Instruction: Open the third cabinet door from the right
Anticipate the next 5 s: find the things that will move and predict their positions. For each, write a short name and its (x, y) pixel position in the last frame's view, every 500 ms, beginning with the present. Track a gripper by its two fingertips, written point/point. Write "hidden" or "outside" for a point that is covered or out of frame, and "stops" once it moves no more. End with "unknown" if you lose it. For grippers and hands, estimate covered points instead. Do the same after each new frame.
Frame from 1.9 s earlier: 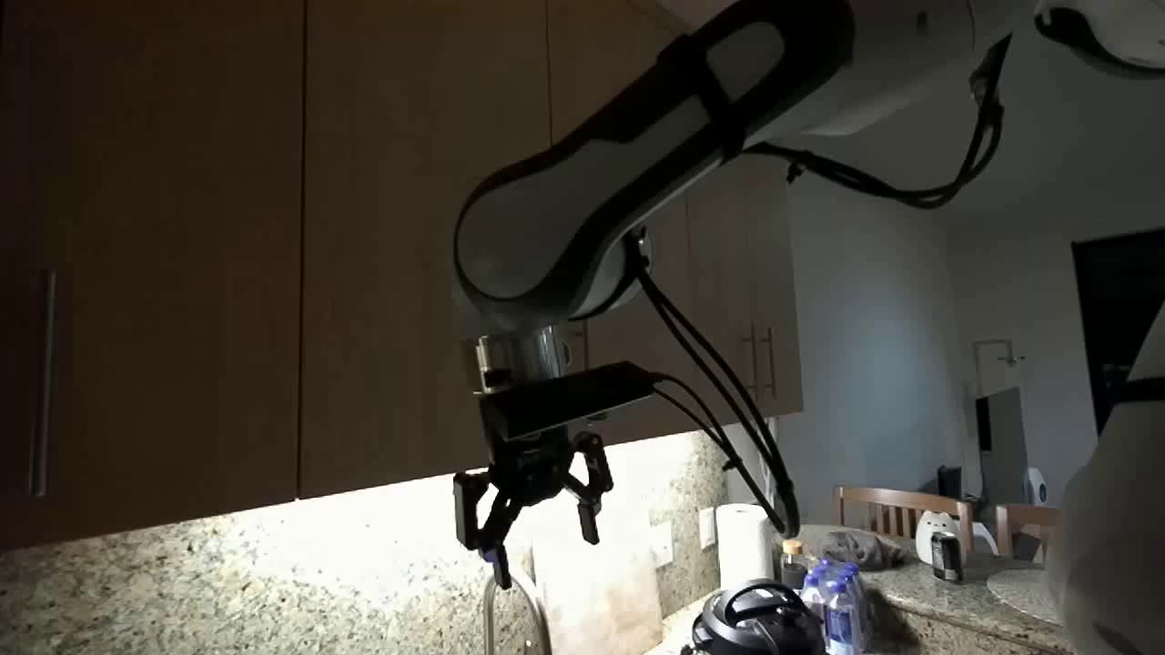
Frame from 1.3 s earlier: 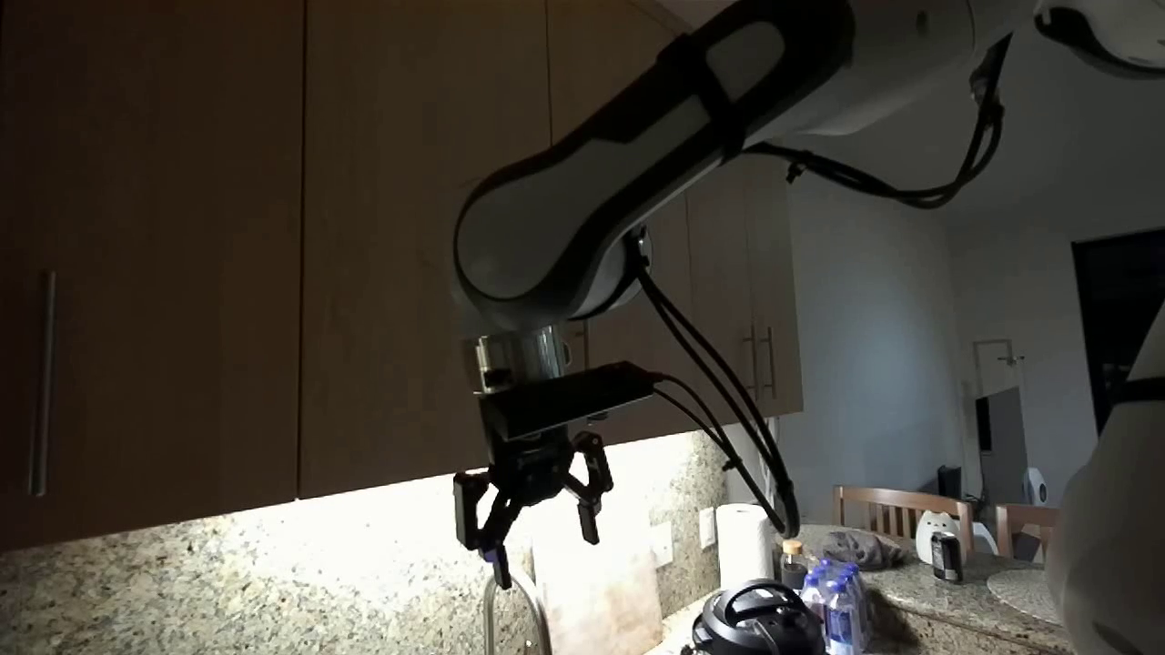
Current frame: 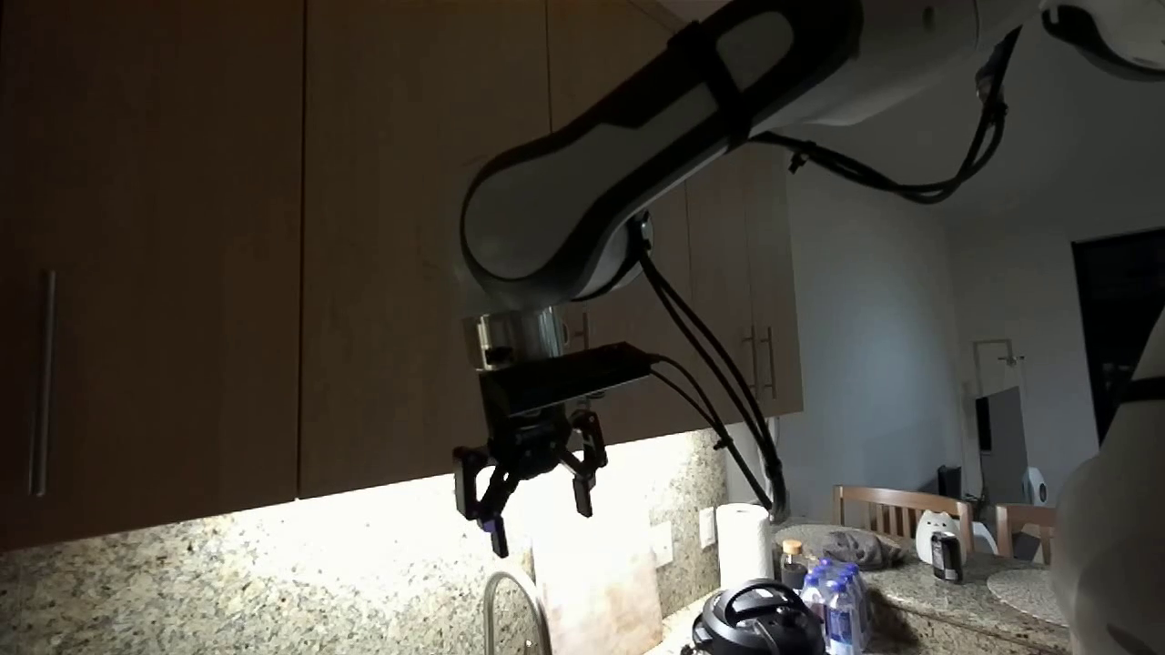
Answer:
gripper: (583, 514)/(506, 549) (578, 458)/(504, 487) (613, 386)/(548, 409) (649, 354)/(591, 375) (645, 355)/(586, 377) (625, 362)/(562, 379) (639, 325)/(583, 335) (646, 330)/(595, 342) (644, 338)/(593, 349) (642, 350)/(594, 366) (627, 365)/(579, 379)

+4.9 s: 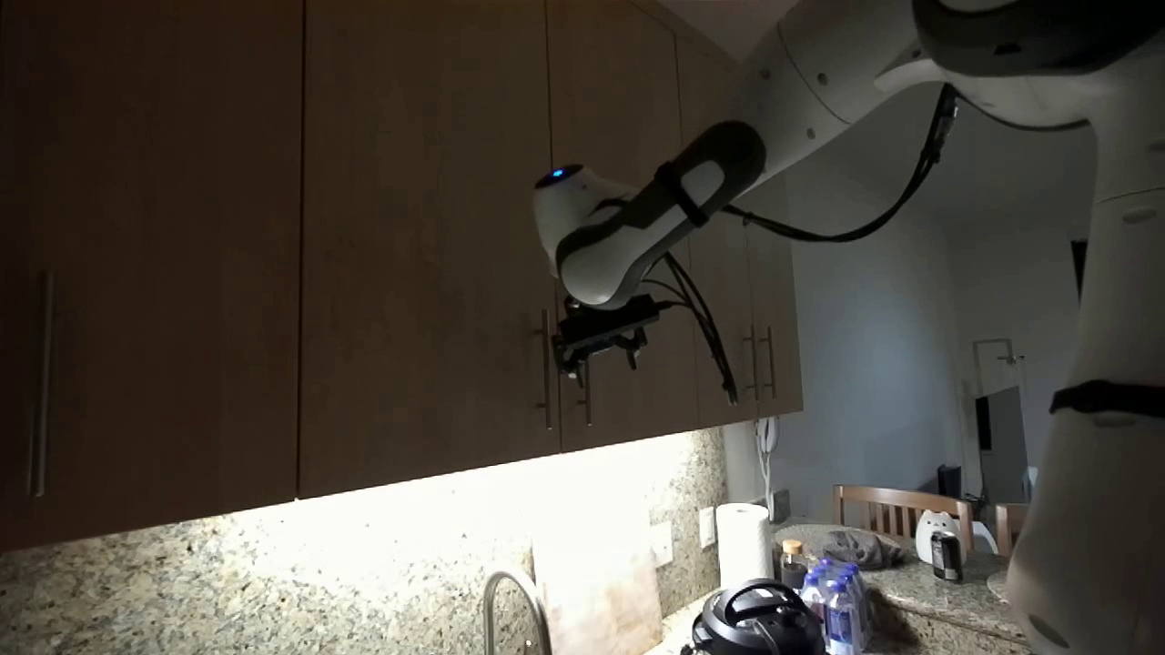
gripper: (631, 366)/(583, 382) (634, 360)/(588, 371) (632, 362)/(586, 371) (632, 358)/(587, 365) (633, 360)/(589, 368) (634, 364)/(589, 370) (636, 368)/(591, 372) (640, 372)/(595, 373) (649, 376)/(602, 374) (658, 378)/(610, 375) (664, 389)/(615, 386)

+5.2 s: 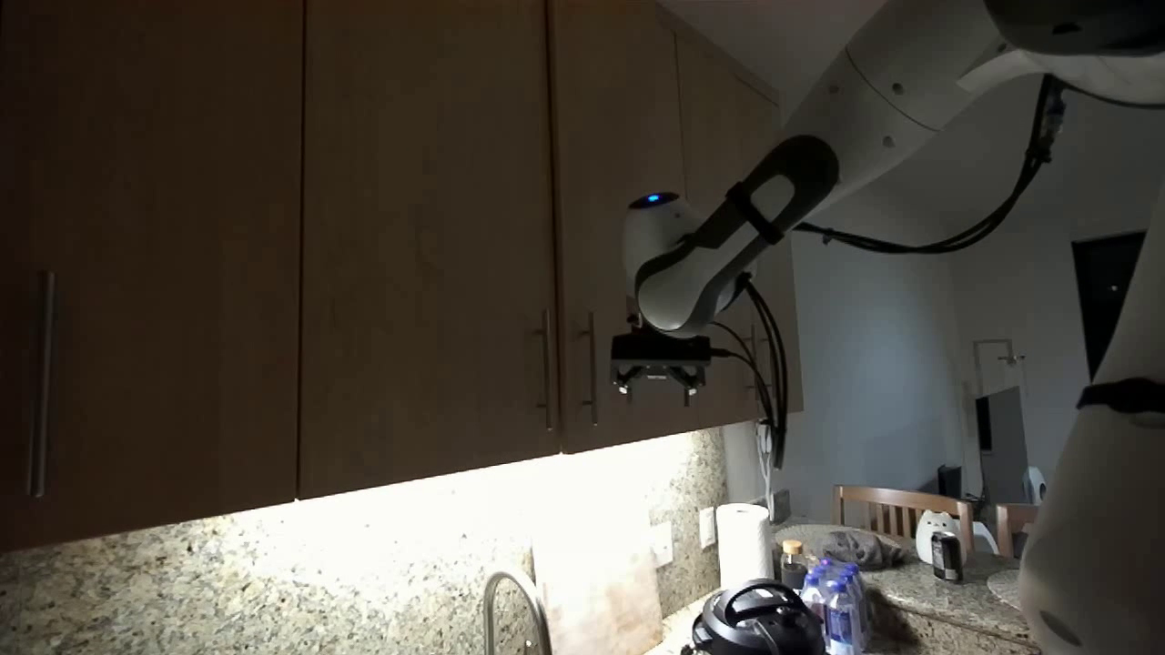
gripper: (683, 401)/(631, 400) (721, 408)/(669, 410) (686, 383)/(634, 390) (650, 358)/(599, 364) (623, 354)/(576, 360) (629, 367)/(585, 374) (634, 366)/(590, 373) (637, 371)/(592, 374) (646, 373)/(600, 374) (664, 372)/(616, 374) (685, 371)/(635, 374)

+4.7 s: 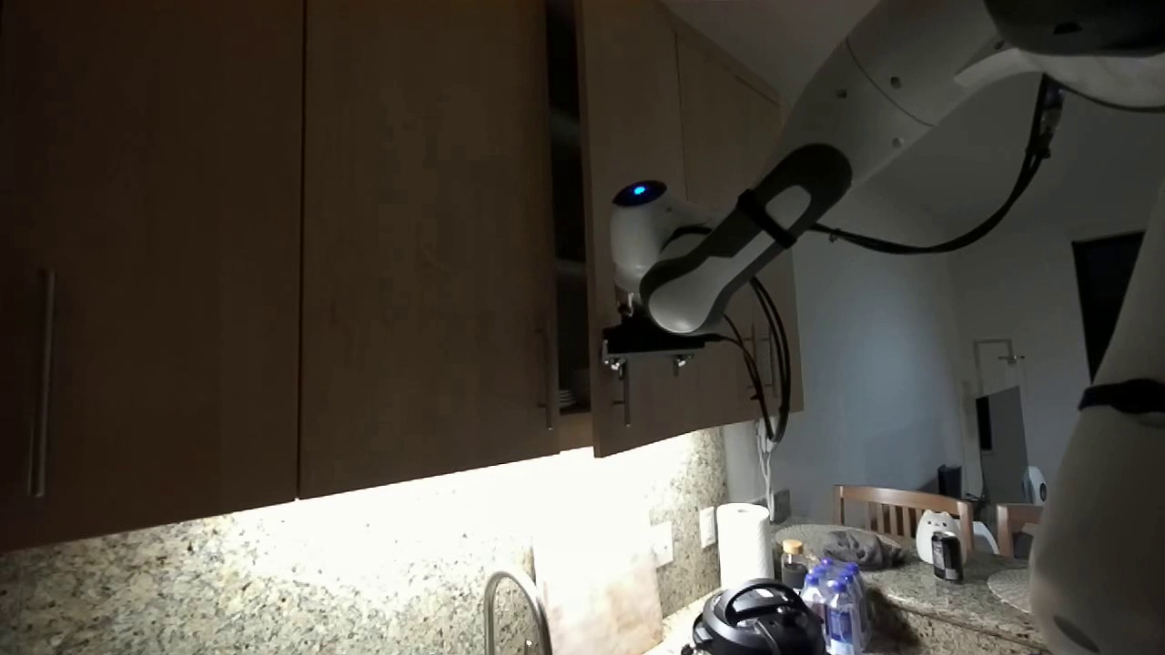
wooden cabinet door with bar handle: (635, 222) (643, 222) (650, 222) (657, 222) (670, 222) (687, 224) (695, 224) stops
gripper: (673, 372)/(624, 374) (692, 371)/(642, 374) (703, 371)/(652, 373) (716, 372)/(664, 372) (735, 376)/(683, 372) (764, 377)/(712, 371) (777, 371)/(729, 370) (791, 367)/(746, 369) (835, 354)/(788, 364) (876, 340)/(828, 355) (883, 349)/(839, 368)

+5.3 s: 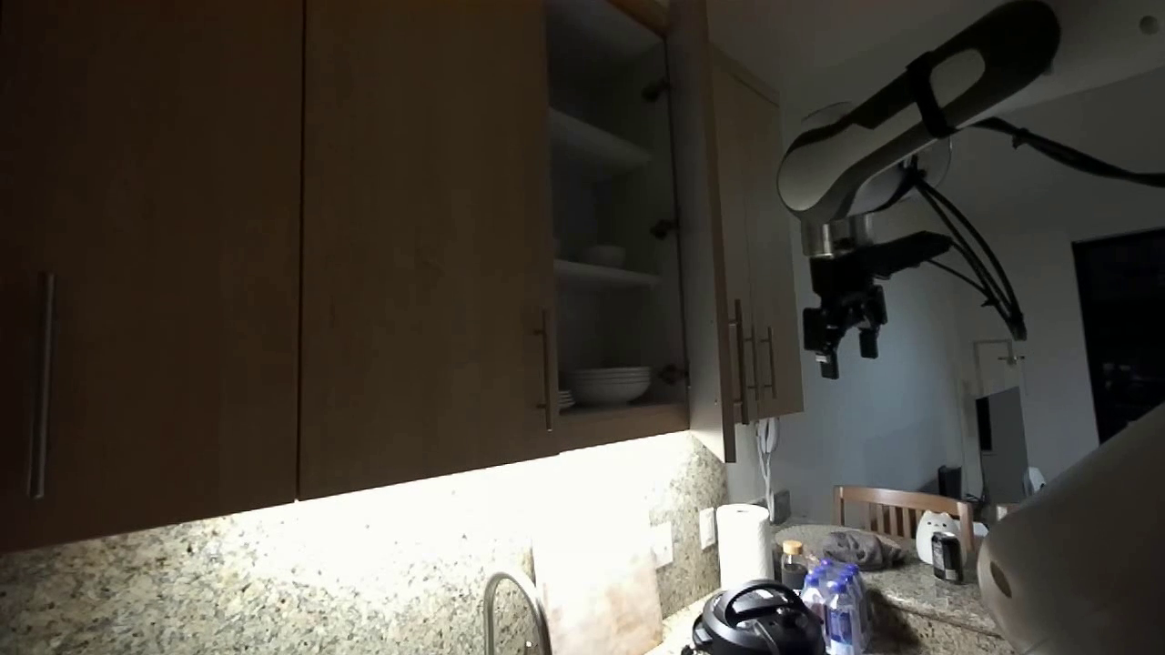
wooden cabinet door with bar handle: (701, 226) (701, 226) (701, 226) (701, 226) (701, 226) (701, 226) (701, 226) (702, 226) (709, 225) (720, 225) (731, 224)
gripper: (870, 356)/(833, 376) (839, 325)/(807, 341) (811, 297)/(785, 312) (740, 280)/(713, 292) (666, 285)/(627, 298) (665, 297)/(621, 311) (680, 302)/(634, 315) (694, 303)/(646, 315) (701, 302)/(652, 314) (718, 299)/(668, 309) (751, 299)/(698, 307)

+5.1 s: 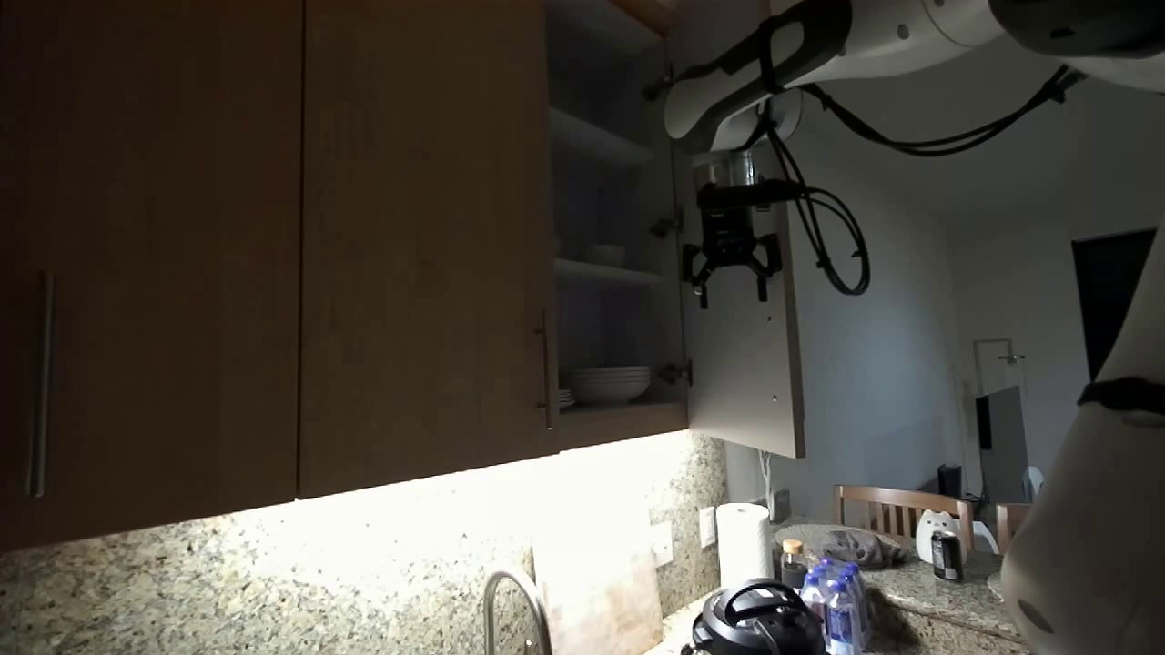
gripper: (762, 301)/(708, 308) (785, 304)/(730, 311) (804, 304)/(747, 309) (821, 304)/(763, 306) (829, 296)/(770, 297) (851, 297)/(791, 296) (876, 295)/(813, 292) (881, 287)/(814, 284) (865, 278)/(796, 277) (817, 268)/(751, 270) (759, 257)/(698, 262)

